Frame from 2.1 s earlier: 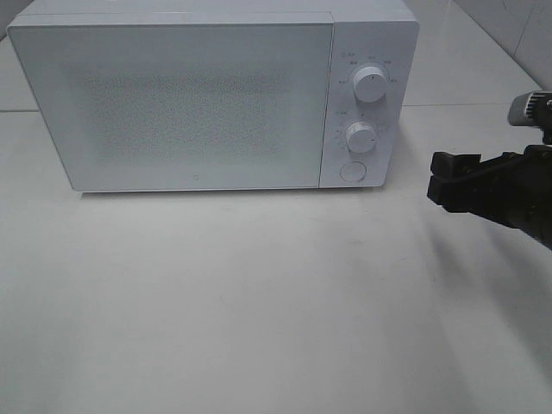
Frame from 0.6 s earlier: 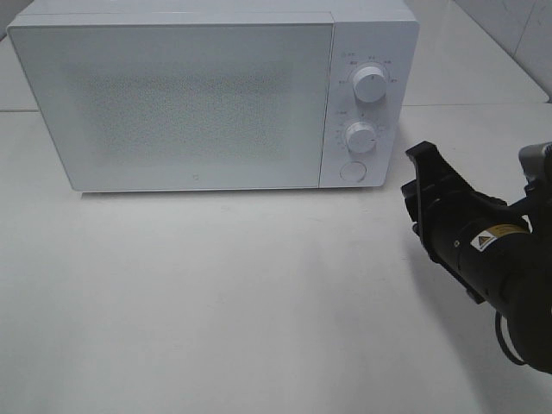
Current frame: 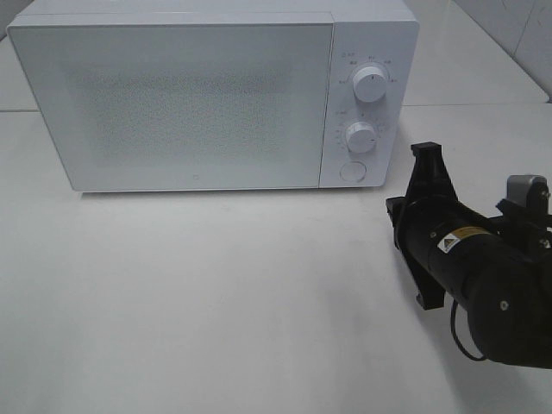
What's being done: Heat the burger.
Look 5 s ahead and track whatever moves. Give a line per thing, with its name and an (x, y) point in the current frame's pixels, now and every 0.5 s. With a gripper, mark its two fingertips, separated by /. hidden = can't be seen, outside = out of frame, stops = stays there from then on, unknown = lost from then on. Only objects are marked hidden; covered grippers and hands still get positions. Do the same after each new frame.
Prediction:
white microwave door: (181, 105) (181, 105) (181, 105) (181, 105) (181, 106) (178, 116) (157, 143) (135, 169) (117, 190) stops
right gripper: (389, 208)/(389, 200) (354, 187)/(354, 179) (355, 176)/(355, 169) (353, 174)/(353, 167) (346, 174)/(346, 167) (348, 172)/(348, 165) (351, 175)/(351, 167) (355, 177)/(354, 170) (352, 179)/(352, 171) (326, 179)/(330, 165) (327, 227)/(342, 214)

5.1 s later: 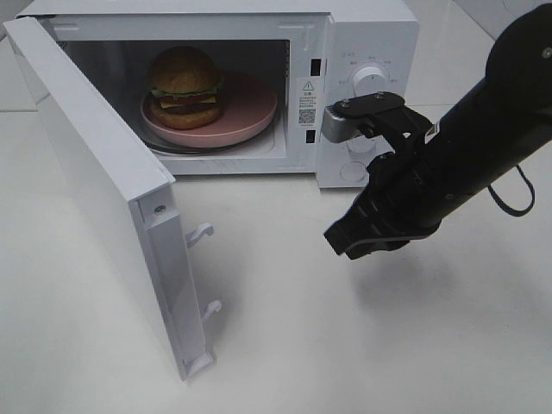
right gripper: (329, 239)/(346, 226) (380, 251)/(390, 231) (372, 237)/(384, 217) (342, 212)/(352, 192) (299, 184)/(309, 162) (264, 175)/(271, 152) (244, 170)/(248, 144) (231, 172)/(234, 140) (223, 168)/(224, 138) (219, 158)/(220, 140) (219, 158)/(219, 143)

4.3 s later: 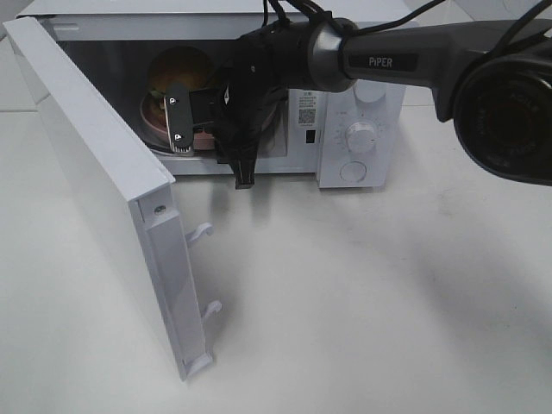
pink plate: (209, 111) (208, 114) (208, 117) (200, 126) (201, 136) (235, 151) (276, 166) (340, 186) (440, 195) (515, 184) (550, 179)
burger: (184, 89) (183, 92) (182, 95) (174, 104) (176, 116) (209, 129) (249, 141) (307, 156) (400, 156) (489, 138) (550, 134)
right gripper: (219, 158)/(220, 139) (219, 158)/(219, 142) (219, 158)/(218, 145) (227, 164)/(224, 151) (240, 173)/(235, 160) (282, 198)/(275, 182) (332, 226)/(323, 208) (399, 259)/(389, 239) (483, 281)/(476, 259) (525, 278)/(524, 252) outside

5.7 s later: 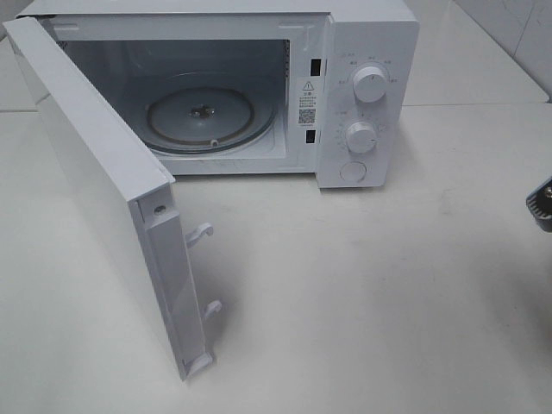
right gripper: (550, 276)/(550, 256) (550, 292)/(550, 273) (550, 303)/(550, 285) (535, 311)/(543, 294) (523, 307)/(547, 286) (511, 310)/(537, 280) (540, 324)/(534, 279) outside outside outside outside

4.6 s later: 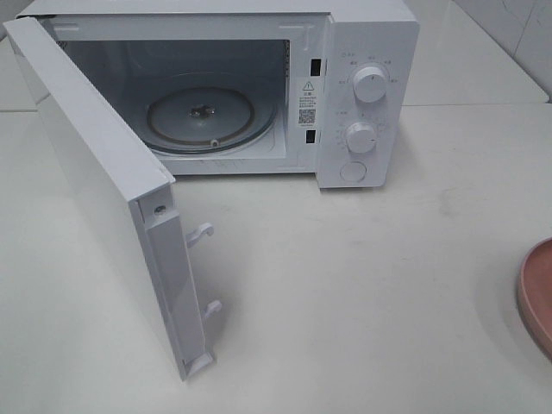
white microwave door: (117, 190) (117, 190) (117, 190) (117, 190) (117, 190) (117, 190) (117, 190) (117, 190) (124, 185) (139, 175) (169, 145)
left gripper: outside outside outside outside outside outside outside outside outside (92, 148)/(98, 156) (139, 126)/(145, 133)

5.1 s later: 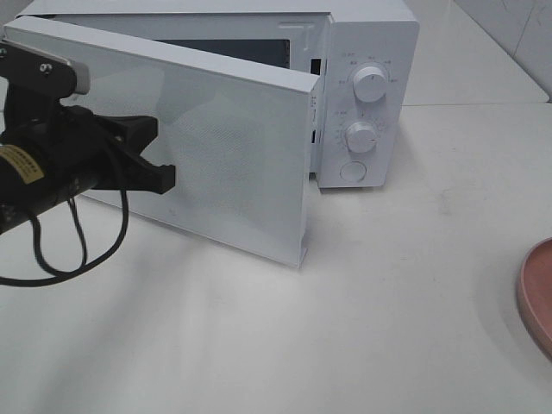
white microwave door: (176, 138) (182, 117) (182, 107) stops
left gripper: (150, 121)/(156, 127) (195, 98)/(202, 103) (235, 93)/(243, 97) (259, 92)/(267, 96) (257, 127)/(266, 131) (262, 223)/(274, 228) (158, 228)/(166, 234) (26, 207)/(28, 213) outside outside outside

